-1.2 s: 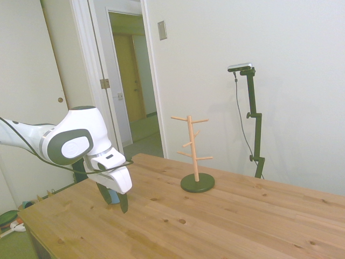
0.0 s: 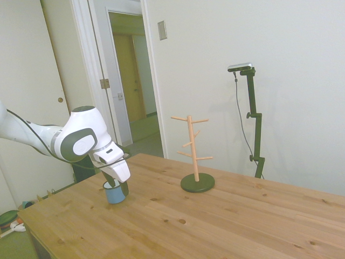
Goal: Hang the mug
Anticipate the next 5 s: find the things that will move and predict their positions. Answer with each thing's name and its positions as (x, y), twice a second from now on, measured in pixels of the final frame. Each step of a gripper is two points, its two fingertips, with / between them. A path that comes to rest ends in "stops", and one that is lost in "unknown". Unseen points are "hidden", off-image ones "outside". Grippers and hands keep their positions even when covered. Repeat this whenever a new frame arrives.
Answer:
blue mug: (114, 192) (114, 192) (114, 192) (114, 192) (115, 193) (116, 194) (118, 193) (130, 189) (151, 186) (178, 176) (204, 151)
gripper: (126, 193)/(114, 186) (124, 190)/(113, 183) (125, 193)/(114, 186) (126, 196)/(115, 188) (124, 195)/(119, 191) (124, 196)/(122, 194) (124, 196)/(124, 196) (136, 192)/(136, 192) (169, 187)/(169, 187) (186, 191)/(186, 191) (218, 157)/(218, 157)

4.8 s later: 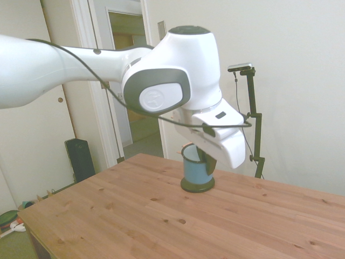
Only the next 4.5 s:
blue mug: (197, 164) (213, 132) (214, 121) (211, 120) (207, 122) (204, 125) (198, 128) (195, 133) (195, 136) (202, 136)
gripper: (207, 174)/(207, 174) (224, 139)/(224, 139) (224, 126)/(224, 126) (221, 125)/(221, 125) (216, 127)/(216, 127) (212, 129)/(212, 129) (207, 132)/(207, 132) (199, 137)/(199, 137) (198, 142)/(198, 141) (201, 143)/(195, 139)

